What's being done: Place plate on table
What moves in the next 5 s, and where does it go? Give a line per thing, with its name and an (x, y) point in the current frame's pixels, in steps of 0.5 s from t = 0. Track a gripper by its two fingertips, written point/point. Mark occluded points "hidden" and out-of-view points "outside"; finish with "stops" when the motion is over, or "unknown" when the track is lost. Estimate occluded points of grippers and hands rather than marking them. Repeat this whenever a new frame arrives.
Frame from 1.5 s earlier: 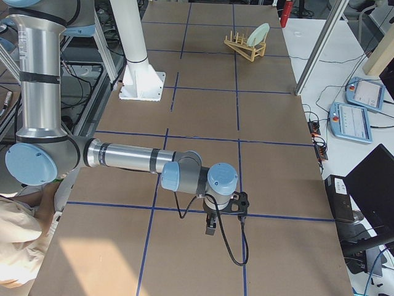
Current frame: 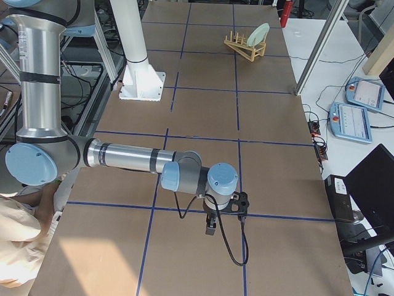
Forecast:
pale green plate: (258, 35) (258, 35) (258, 35) (258, 35) (259, 31) (258, 23) (245, 34) (226, 55) (214, 67) (211, 69) (211, 69)
right gripper: outside outside (259, 23)/(269, 17) (262, 26)/(268, 24) (265, 21)/(268, 20) (266, 13)/(268, 12) (253, 28)/(255, 27) (234, 57)/(236, 56) (221, 71)/(223, 70) (226, 59)/(227, 58) (237, 37)/(238, 37)

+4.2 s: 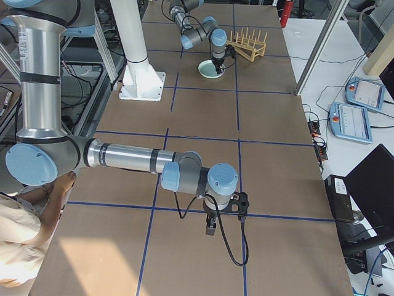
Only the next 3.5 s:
right gripper: (218, 73)/(220, 73) (229, 52)/(231, 51) (241, 30)/(242, 30) outside outside outside outside outside

